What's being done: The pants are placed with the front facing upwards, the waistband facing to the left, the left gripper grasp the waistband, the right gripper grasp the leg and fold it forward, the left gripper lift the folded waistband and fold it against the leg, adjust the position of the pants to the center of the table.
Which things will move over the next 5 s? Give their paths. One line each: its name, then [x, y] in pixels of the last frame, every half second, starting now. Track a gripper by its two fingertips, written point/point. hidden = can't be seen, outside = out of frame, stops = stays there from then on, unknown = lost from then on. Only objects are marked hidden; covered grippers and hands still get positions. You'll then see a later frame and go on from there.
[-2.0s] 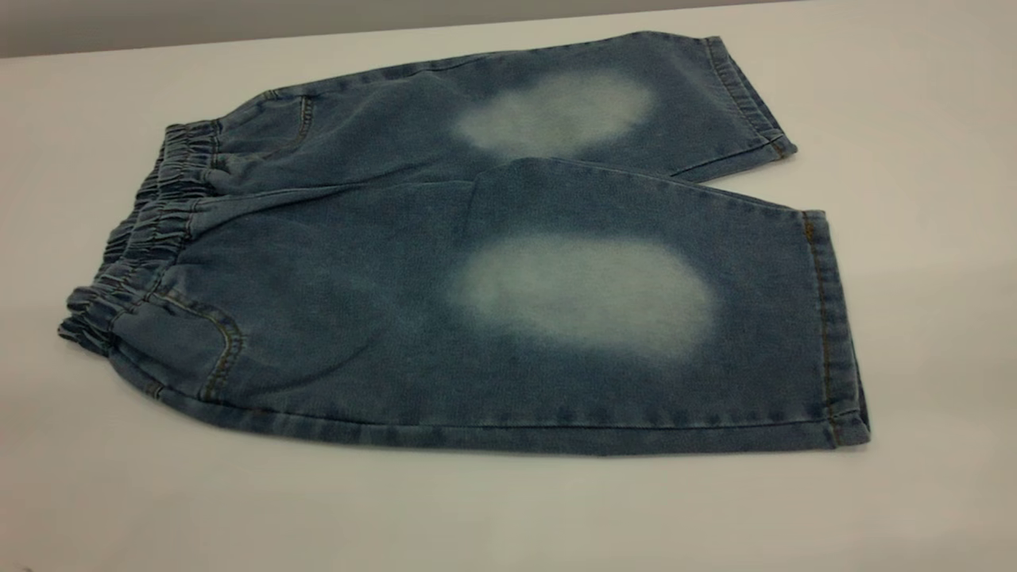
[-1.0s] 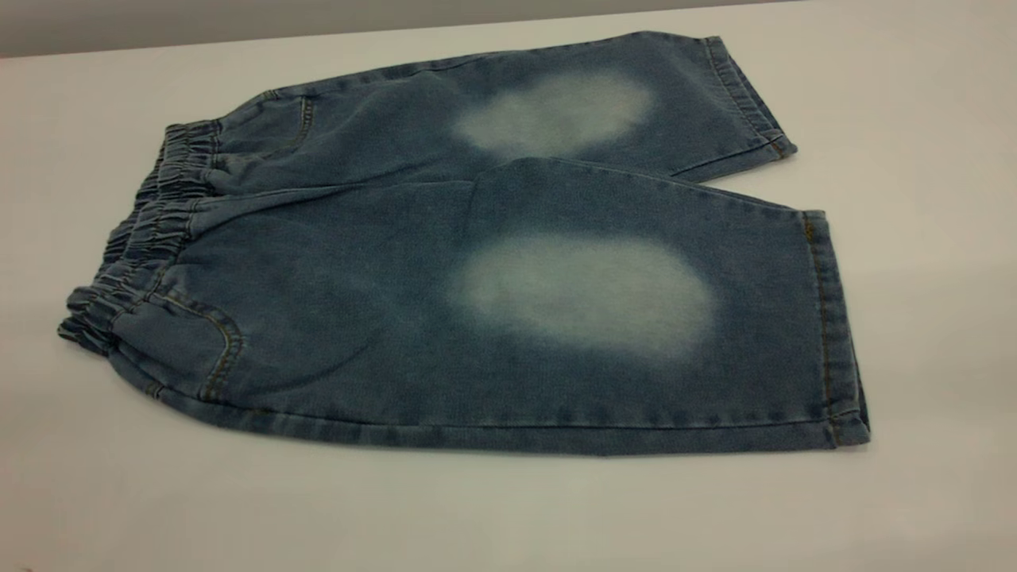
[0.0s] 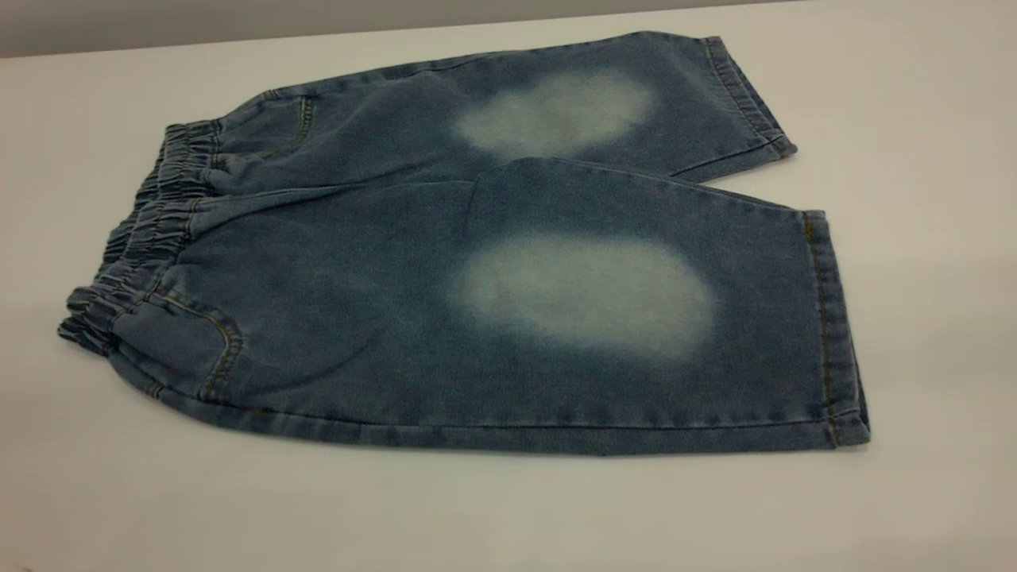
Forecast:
left gripper: outside outside outside outside [59, 302]/[2, 346] [87, 269]/[19, 318] [121, 264]/[50, 323] [128, 294]/[60, 350] [128, 291]/[68, 344] [132, 297]/[91, 342] [98, 237]/[77, 259]

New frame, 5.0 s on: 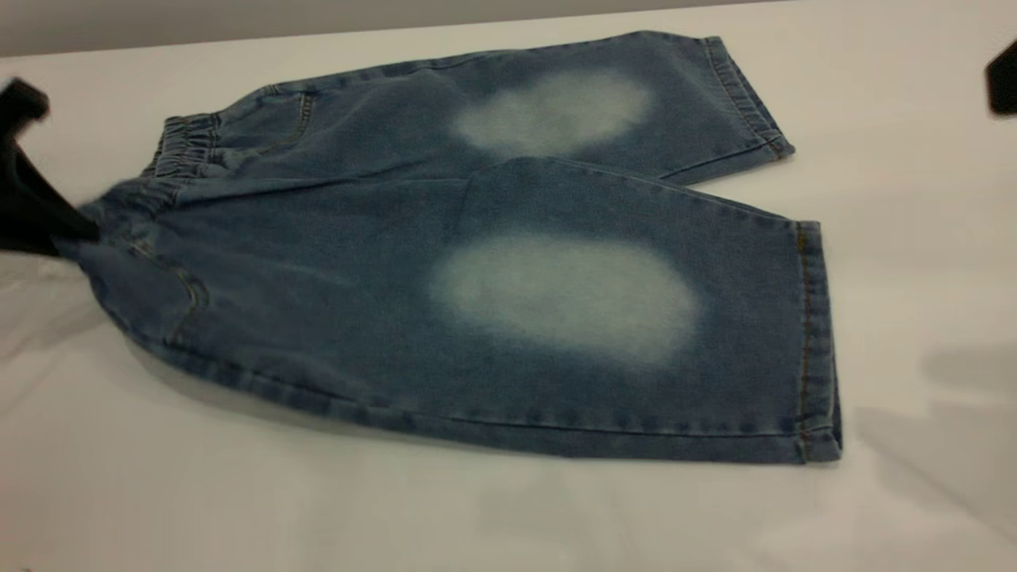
blue denim pants: [480, 249] [480, 246] [480, 246] [480, 246] [480, 246] [478, 242] [473, 236] [456, 218] [477, 219] [497, 203] [470, 176]
left gripper: [95, 232]/[76, 253] [103, 200]/[80, 221] [106, 197]/[82, 217] [108, 193]/[84, 214] [110, 191]/[86, 211] [110, 191]/[86, 212] [103, 186]/[80, 207] [67, 166]/[49, 183] [16, 124]/[3, 138] [77, 141]/[56, 162] [91, 76]/[73, 101]
right gripper: [992, 95]/[1015, 135] [898, 327]/[981, 369] [850, 371]/[926, 415] [802, 414]/[870, 461] [758, 453]/[818, 499] [736, 376]/[785, 417] [761, 348]/[792, 374] [826, 263]/[847, 286] [969, 191]/[982, 214] outside outside

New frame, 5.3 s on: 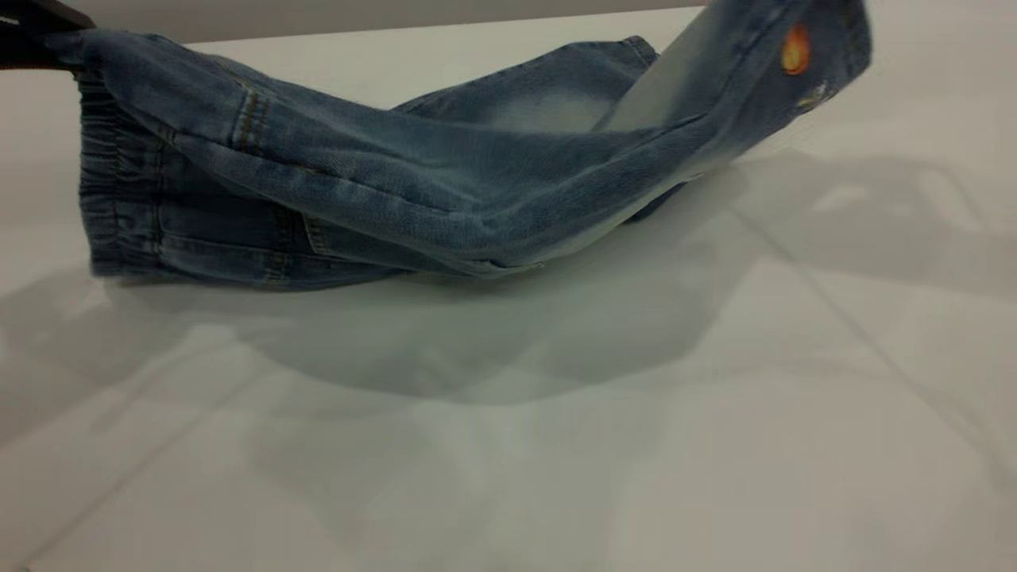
blue denim pants: [448, 159] [427, 163] [405, 135] [368, 127] [349, 135] [336, 128] [324, 121] [336, 119] [369, 121] [374, 119] [380, 118]
left gripper: [92, 29]/[78, 56] [78, 65]/[66, 91] [46, 43]/[32, 71] outside outside outside outside outside outside outside outside

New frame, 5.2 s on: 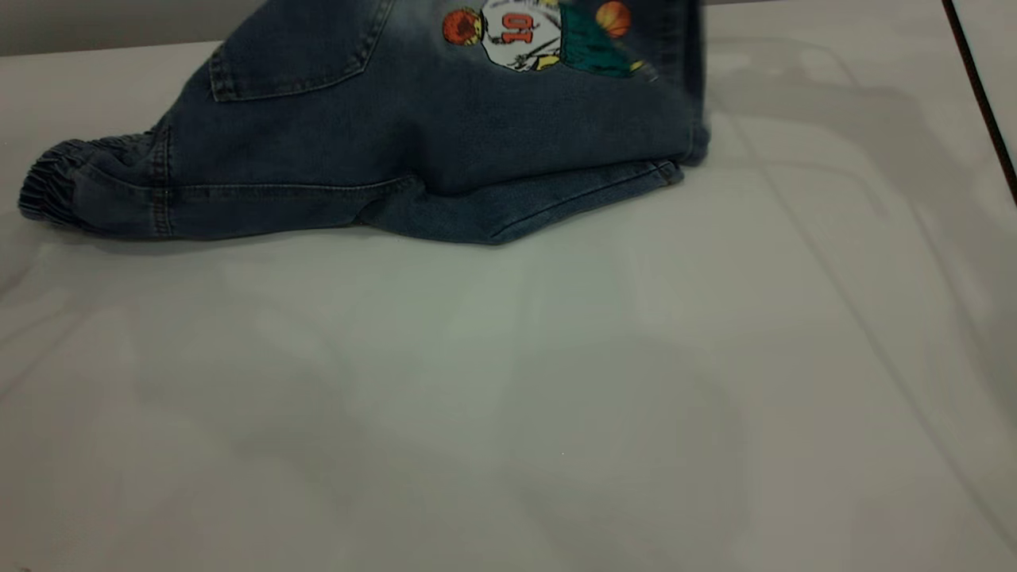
blue denim pants: [381, 118] [381, 130] [381, 130] [381, 130] [381, 130] [381, 131] [382, 132] [387, 130] [370, 127] [403, 117] [392, 124]
left gripper: outside outside outside outside [89, 111]/[68, 192] [91, 143]/[70, 223] [100, 155]/[82, 233] [86, 160]/[76, 188] [44, 16]/[32, 32] outside outside
right gripper: outside outside outside outside outside outside outside outside [426, 0]/[496, 5] [305, 56]/[387, 95] [275, 37]/[358, 82]

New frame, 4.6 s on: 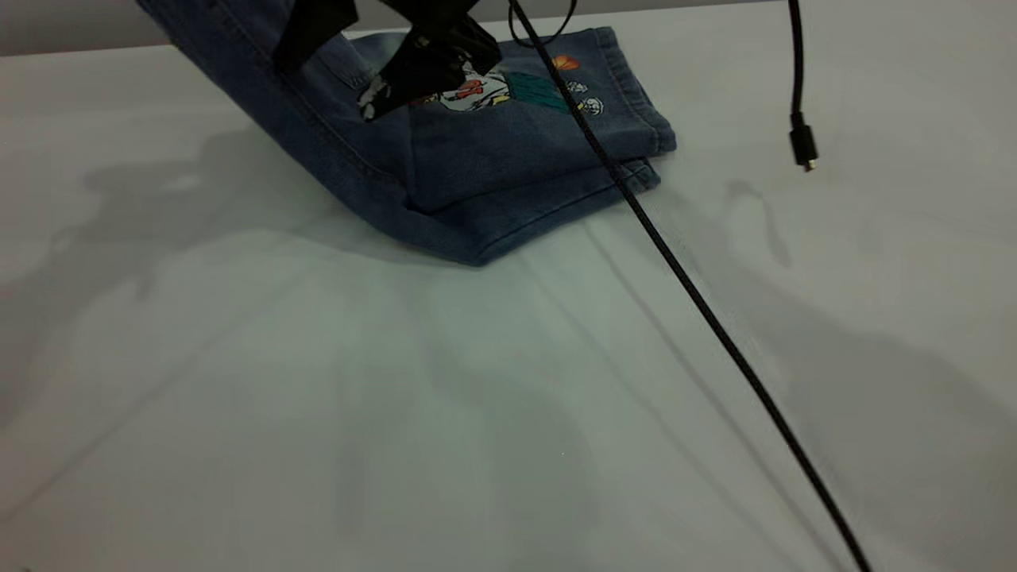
blue denim pants: [410, 114] [387, 127] [337, 159] [342, 157] [343, 156] [339, 161] [365, 172] [408, 190] [417, 204] stops
right gripper: [281, 67]/[366, 113] [274, 30]/[356, 75] [168, 127]/[261, 157] [293, 156]/[370, 174] [379, 183]/[445, 191] [351, 199]/[420, 208] outside outside outside outside [414, 28]/[487, 38]

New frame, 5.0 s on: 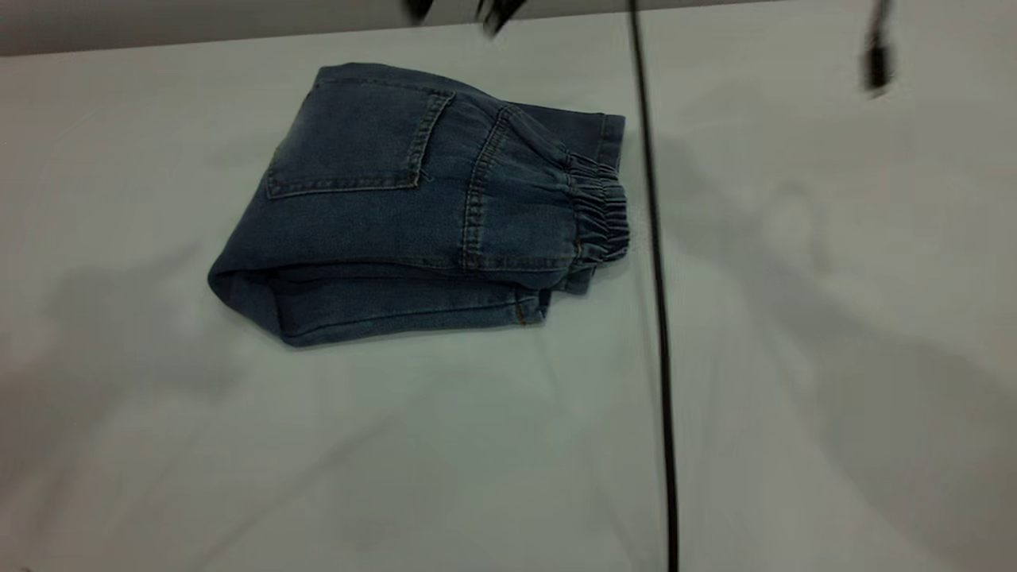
blue denim pants: [421, 208] [421, 209] [431, 216] [453, 222] stops
right gripper: [416, 18]/[489, 30] [389, 150]/[457, 128] [360, 224]/[436, 201] [397, 245]/[468, 217] [381, 211]/[458, 189] outside outside outside outside outside outside

